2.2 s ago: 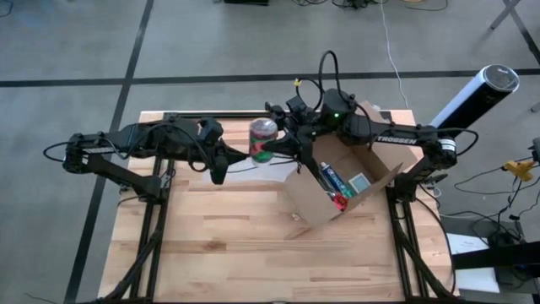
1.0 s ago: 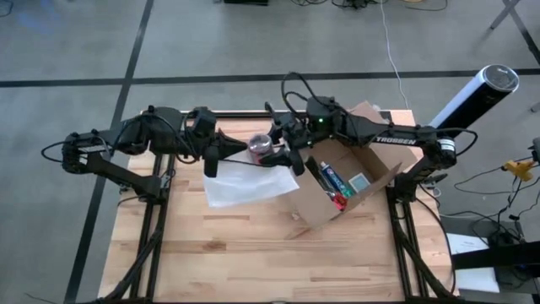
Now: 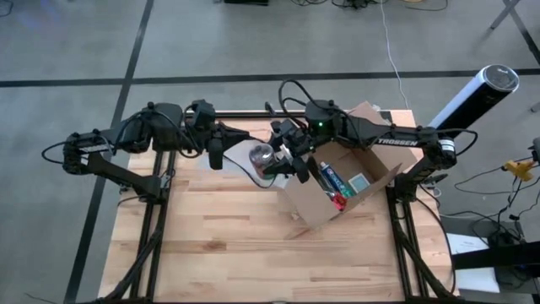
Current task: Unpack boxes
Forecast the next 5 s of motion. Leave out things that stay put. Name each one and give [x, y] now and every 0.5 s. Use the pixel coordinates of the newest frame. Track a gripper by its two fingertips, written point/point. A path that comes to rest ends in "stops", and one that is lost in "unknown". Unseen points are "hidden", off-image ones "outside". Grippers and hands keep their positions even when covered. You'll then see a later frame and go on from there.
green-labelled bottle with white cap: [262, 160] [250, 172] [232, 186] [231, 186] [237, 188] stops
white mesh zipper pouch: [243, 162] [252, 152] [253, 142] [254, 146] [252, 139] [256, 146] [255, 157] [255, 155] [254, 152] [255, 139] [255, 130]
robot's left gripper: [249, 133]/[249, 133] [249, 133]/[249, 133] [249, 133]/[249, 133] [245, 136]/[245, 136] [243, 136]/[243, 136] [241, 141]/[241, 141] [241, 142]/[241, 142] [241, 143]/[241, 143] [237, 144]/[237, 144] [224, 141]/[225, 148] [230, 165]/[236, 173]
robot's right gripper: [263, 172]/[257, 158] [263, 171]/[256, 152] [263, 166]/[257, 148] [262, 164]/[257, 147] [260, 151]/[258, 134] [265, 141]/[265, 124] [268, 146]/[269, 131] [270, 141]/[270, 137] [271, 137]/[271, 137] [275, 121]/[275, 121] [277, 113]/[277, 113]

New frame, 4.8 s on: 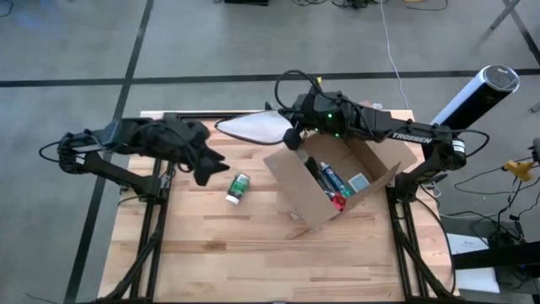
green-labelled bottle with white cap: [237, 188] [235, 188] [236, 188] [235, 188] [236, 189] [242, 182] [250, 171] [258, 160] [261, 152] [259, 151] [255, 148]
white mesh zipper pouch: [256, 127] [254, 133] [255, 133] [257, 136] [257, 138] [259, 142] [261, 148] [263, 155] [264, 154] [262, 146] [258, 136]
robot's left gripper: [225, 159]/[230, 167] [228, 172]/[237, 181] [229, 182]/[239, 189] [233, 182]/[245, 188] [233, 193]/[248, 200] [242, 192]/[252, 197] [245, 171]/[252, 180] [256, 144]/[264, 159] [260, 148]/[267, 164] [261, 145]/[267, 162] [254, 142]/[262, 158]
robot's right gripper: [279, 112]/[279, 112] [274, 116]/[274, 116] [275, 115]/[275, 115] [275, 118]/[275, 118] [276, 121]/[276, 121] [275, 122]/[275, 122] [275, 124]/[275, 124] [271, 136]/[271, 136] [269, 140]/[269, 140] [269, 131]/[269, 131] [266, 132]/[266, 132]

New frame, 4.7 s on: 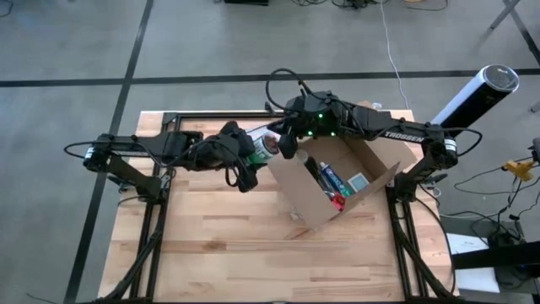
green-labelled bottle with white cap: [258, 151] [254, 146] [249, 140] [239, 134] [243, 126] [245, 129] [246, 136] [247, 142] [250, 147] [251, 151] [252, 158]
white mesh zipper pouch: [260, 143] [256, 131] [253, 120] [256, 109] [261, 118] [264, 128] [266, 138] [269, 148] [270, 153] [271, 157] [274, 160]
robot's left gripper: [260, 145]/[266, 162] [250, 143]/[257, 159] [246, 135]/[256, 148] [244, 123]/[256, 134] [246, 119]/[258, 129] [252, 131]/[262, 141] [242, 150]/[252, 159] [249, 149]/[259, 158] [252, 153]/[263, 163] [256, 151]/[267, 162] [255, 149]/[266, 159]
robot's right gripper: [268, 128]/[268, 128] [266, 133]/[266, 133] [262, 143]/[262, 143] [260, 155]/[260, 155] [259, 154]/[259, 154] [255, 153]/[255, 153] [256, 152]/[256, 152] [254, 153]/[254, 153] [256, 155]/[256, 155] [261, 160]/[261, 160] [262, 157]/[262, 157]

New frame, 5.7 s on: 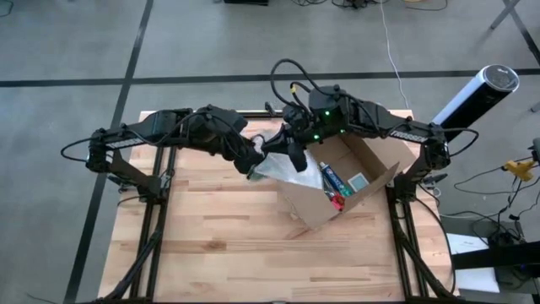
green-labelled bottle with white cap: [255, 169] [259, 187] stops
white mesh zipper pouch: [281, 160] [264, 150] [255, 149] [238, 155] [213, 147] [198, 141] [200, 146] [202, 151] [208, 149] [208, 155] [211, 157]
robot's left gripper: [255, 145]/[266, 156] [256, 144]/[267, 156] [244, 149]/[257, 163] [232, 155]/[245, 169] [229, 159]/[240, 173] [228, 162]/[239, 176] [228, 161]/[239, 175] [230, 159]/[241, 174] [239, 154]/[249, 168] stops
robot's right gripper: [263, 150]/[263, 150] [264, 146]/[264, 146] [271, 150]/[271, 150] [259, 164]/[259, 164] [252, 163]/[252, 163] [254, 159]/[254, 159] [243, 166]/[243, 165] [229, 164]/[229, 156] [224, 156]/[225, 149] [225, 153]/[225, 153] [229, 149]/[229, 149]

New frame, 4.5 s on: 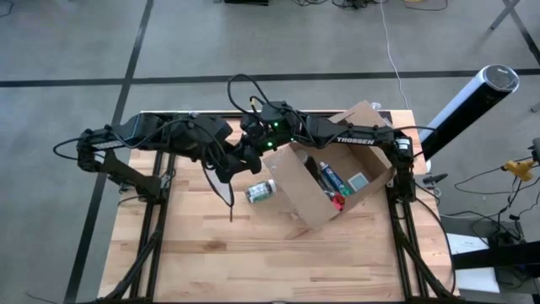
white mesh zipper pouch: [208, 155] [211, 157] [205, 148] [208, 176] [209, 187] [209, 187] [209, 187] [209, 187] [209, 187] [208, 187] [204, 185]
robot's left gripper: [240, 153]/[250, 168] [240, 153]/[249, 168] [238, 154]/[246, 169] [236, 149]/[244, 165] [232, 149]/[241, 165] [220, 172]/[232, 187] [223, 180]/[239, 187] [224, 185]/[241, 193] [220, 188]/[236, 195] [223, 191]/[238, 197] [215, 191]/[231, 197]
robot's right gripper: [225, 153]/[225, 153] [229, 149]/[229, 149] [252, 140]/[252, 139] [269, 133]/[269, 133] [289, 158]/[289, 158] [296, 168]/[296, 168] [296, 168]/[296, 168] [297, 168]/[297, 168] [300, 166]/[300, 166] stops

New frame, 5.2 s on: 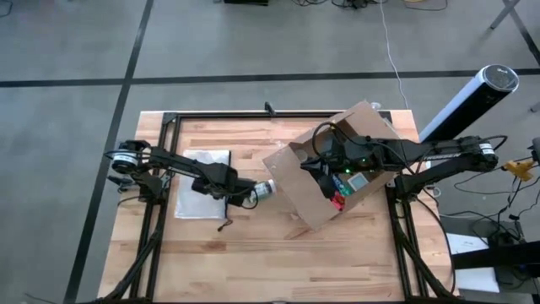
white mesh zipper pouch: [202, 184] [197, 181] [197, 181] [196, 180] [196, 179] [198, 176] [199, 173] [197, 175] stops
robot's left gripper: [211, 191]/[227, 197] [198, 189]/[213, 194] [203, 190]/[219, 195] [196, 192]/[210, 196] [208, 195]/[208, 195] [211, 184]/[211, 184] [203, 180]/[203, 180] stops
robot's right gripper: [301, 167]/[301, 167] [301, 167]/[301, 167] [301, 167]/[301, 167] [301, 169]/[301, 169] [301, 168]/[301, 168] [282, 181]/[282, 181] [259, 199]/[257, 187] [264, 196]/[263, 183] [268, 201]/[266, 188] [281, 206]/[278, 192] [275, 205]/[273, 196]

